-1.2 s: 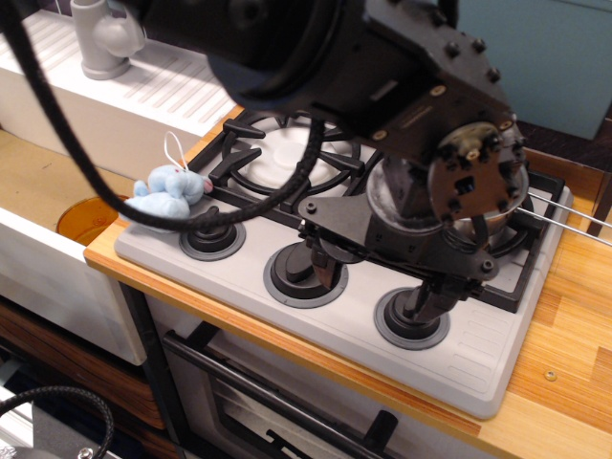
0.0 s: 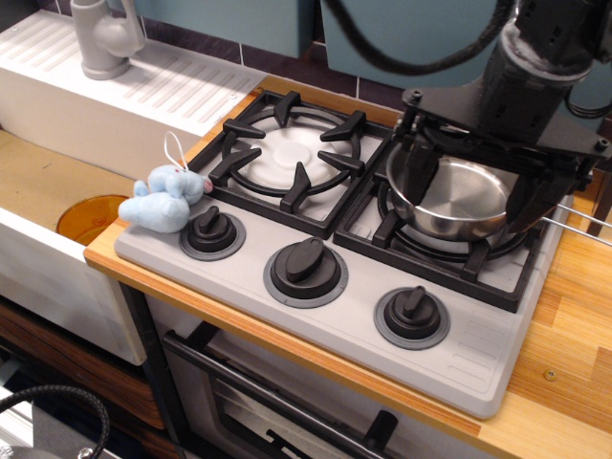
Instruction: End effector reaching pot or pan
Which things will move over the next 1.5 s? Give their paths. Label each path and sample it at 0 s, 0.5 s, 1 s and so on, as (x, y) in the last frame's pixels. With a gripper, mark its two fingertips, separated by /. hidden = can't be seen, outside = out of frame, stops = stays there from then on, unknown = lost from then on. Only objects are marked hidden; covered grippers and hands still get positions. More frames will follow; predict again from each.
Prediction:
black robot gripper: (414, 204)/(508, 230) (387, 174)/(478, 199) (376, 166)/(462, 191) (376, 175)/(456, 199)

